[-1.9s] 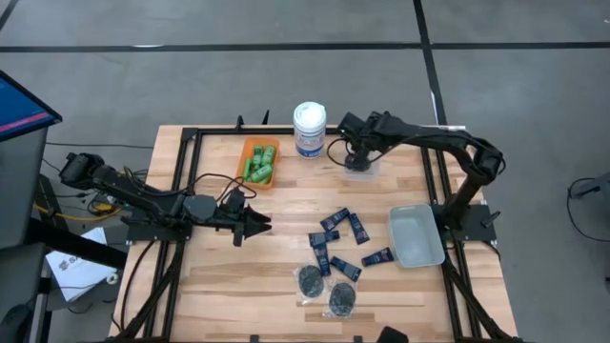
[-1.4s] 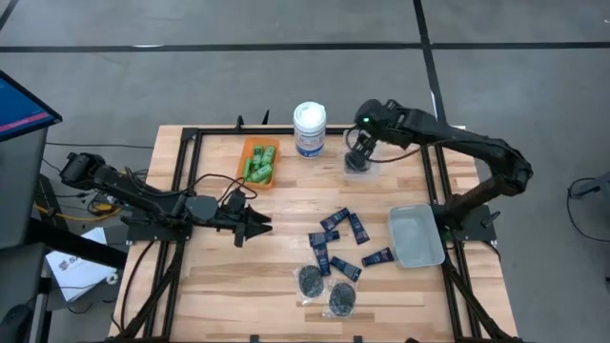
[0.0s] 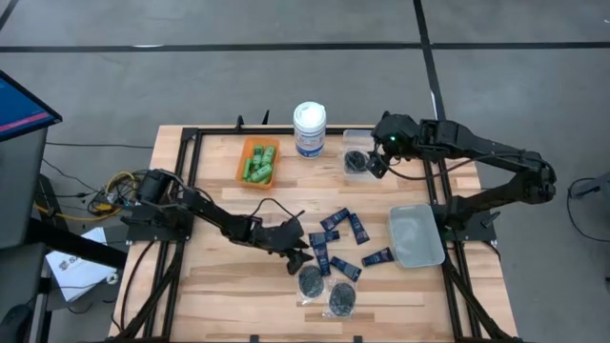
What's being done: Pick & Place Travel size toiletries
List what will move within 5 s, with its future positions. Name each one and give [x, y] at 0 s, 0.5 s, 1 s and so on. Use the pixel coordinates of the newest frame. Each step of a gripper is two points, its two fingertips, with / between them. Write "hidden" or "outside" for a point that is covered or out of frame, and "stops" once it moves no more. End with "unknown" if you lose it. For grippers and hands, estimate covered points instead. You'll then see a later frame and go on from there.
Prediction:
wrapped dark round pad: [310, 282] [310, 282] [310, 282] [307, 284] [306, 276] [311, 228] [308, 207] [313, 197] [319, 187] [335, 165] [354, 153]
robot's left gripper: [309, 248]/[313, 258] [308, 253]/[312, 263] [309, 260]/[312, 269] [310, 265]/[310, 266] [308, 261]/[308, 261] [308, 214]/[308, 214] [300, 198]/[300, 198] [300, 198]/[300, 198] [299, 195]/[300, 195] [297, 188]/[299, 194] [297, 189]/[299, 195]
robot's right gripper: [369, 152]/[380, 139] [369, 153]/[380, 139] [369, 153]/[380, 139] [369, 153]/[380, 139] [367, 160]/[376, 146] [348, 177]/[354, 161] [315, 208]/[318, 189] [302, 218]/[303, 201] [304, 211]/[304, 209] [338, 159]/[338, 158] [343, 152]/[344, 151]

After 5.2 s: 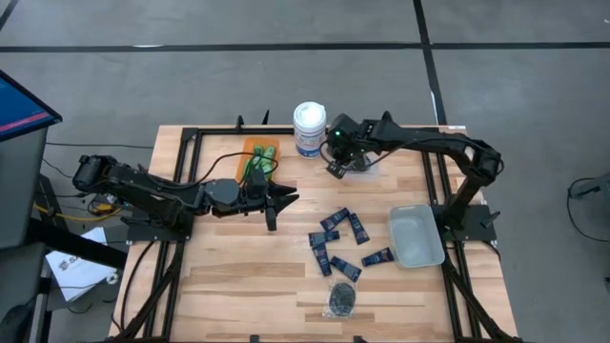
wrapped dark round pad: [358, 156] [365, 155] [367, 153] [369, 152] [371, 152] [370, 152] [369, 149] stops
robot's left gripper: [297, 189]/[299, 195] [296, 189]/[299, 195] [296, 189]/[299, 195] [296, 189]/[299, 195] [296, 190]/[299, 195] [296, 190]/[299, 195] [297, 196]/[299, 201] [297, 222]/[298, 227] [310, 268]/[310, 277] [322, 288]/[317, 302] [332, 307]/[325, 321]
robot's right gripper: [335, 157]/[335, 156] [342, 153]/[343, 152] [354, 143]/[355, 142] [363, 152]/[364, 151] [372, 140]/[373, 139] [373, 142]/[378, 137] [363, 138]/[374, 127] [370, 135]/[377, 127] [397, 152]/[403, 144] [410, 164]/[413, 157] [411, 168]/[413, 162]

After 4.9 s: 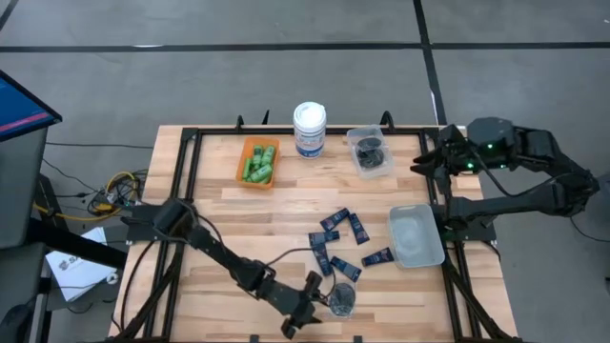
wrapped dark round pad: [341, 299] [341, 299] [341, 299] [341, 299] [338, 291] [332, 272] [323, 237] [314, 192] [306, 171] [300, 166] [312, 153]
robot's left gripper: [329, 306]/[322, 320] [334, 313]/[327, 327] [332, 311]/[325, 324] [330, 310]/[328, 316] [327, 304]/[327, 304] [325, 282]/[325, 282] [322, 231]/[322, 231] [308, 180]/[308, 180] [301, 160]/[301, 160] [298, 159]/[298, 159] [297, 153]/[297, 154]
robot's right gripper: [411, 168]/[414, 161] [408, 171]/[411, 165] [408, 171]/[411, 165] [409, 171]/[412, 165] [407, 167]/[409, 162] [401, 174]/[402, 167] [367, 189]/[367, 180] [335, 192]/[337, 174] [303, 175]/[310, 153] [300, 167]/[302, 158] [304, 159]/[304, 156]

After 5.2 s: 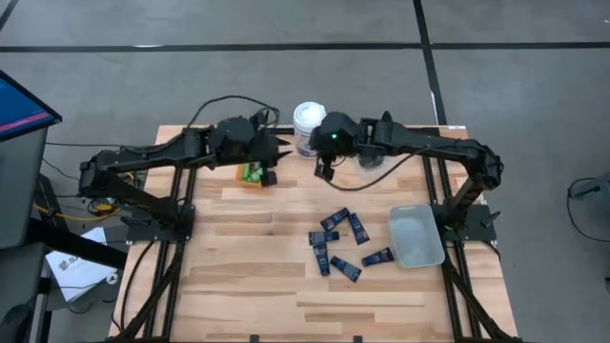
wrapped dark round pad: [318, 147] [370, 147] [370, 150] [370, 151] [370, 151] [369, 148] stops
robot's left gripper: [291, 143]/[292, 149] [258, 115]/[265, 128] [247, 127]/[253, 138] stops
robot's right gripper: [313, 147]/[313, 146] [354, 125]/[355, 124] [360, 132]/[360, 131] [364, 133]/[365, 131] [367, 135]/[367, 132] [368, 143]/[367, 139] [380, 160]/[378, 147] [374, 150]/[375, 145] [367, 153]/[368, 153] [371, 151]/[371, 150] [378, 189]/[378, 183]

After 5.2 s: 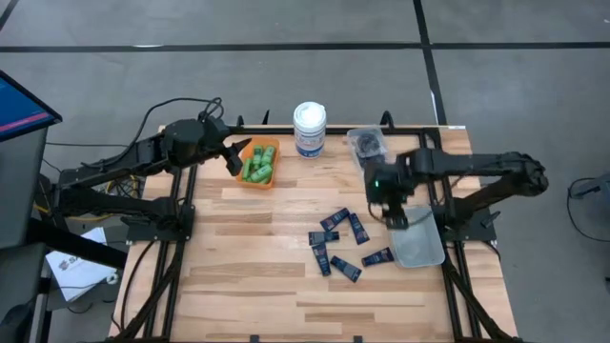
navy travel-size tube: [377, 257] [377, 257] hidden hidden hidden hidden [366, 246] [384, 242] [407, 236] [412, 238] [413, 240]
robot's left gripper: [243, 128]/[250, 138] [240, 128]/[247, 141] [228, 138]/[232, 151] [222, 157]/[225, 167] [230, 170]/[233, 178] [236, 177]/[238, 183] stops
robot's right gripper: [382, 217]/[381, 205] [378, 266]/[376, 250] [370, 280]/[368, 263] [366, 273]/[364, 257] [366, 272]/[363, 256] [369, 266]/[367, 257] [355, 256]/[355, 251] [394, 213]/[396, 209] [406, 223]/[410, 220] [399, 226]/[412, 218] [349, 217]/[362, 210]

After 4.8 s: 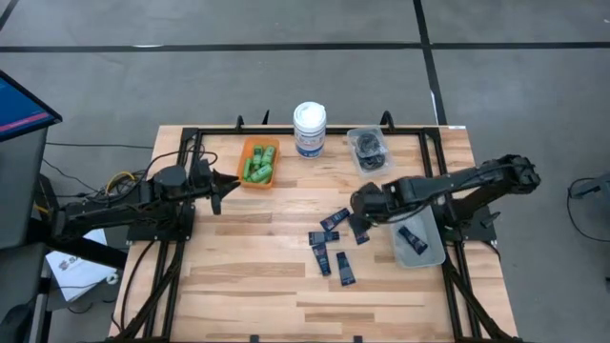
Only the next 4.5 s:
navy travel-size tube: [358, 229] [358, 229] [358, 229] [376, 224] [404, 222] [407, 224] [411, 227] stops
robot's right gripper: [359, 221]/[372, 214] [346, 222]/[358, 214] [349, 224]/[356, 219] [359, 216]/[364, 213] [404, 215]/[410, 212] [410, 222]/[416, 218] [400, 227]/[411, 218] [353, 216]/[356, 202] [343, 220]/[341, 206] [345, 220]/[343, 211]

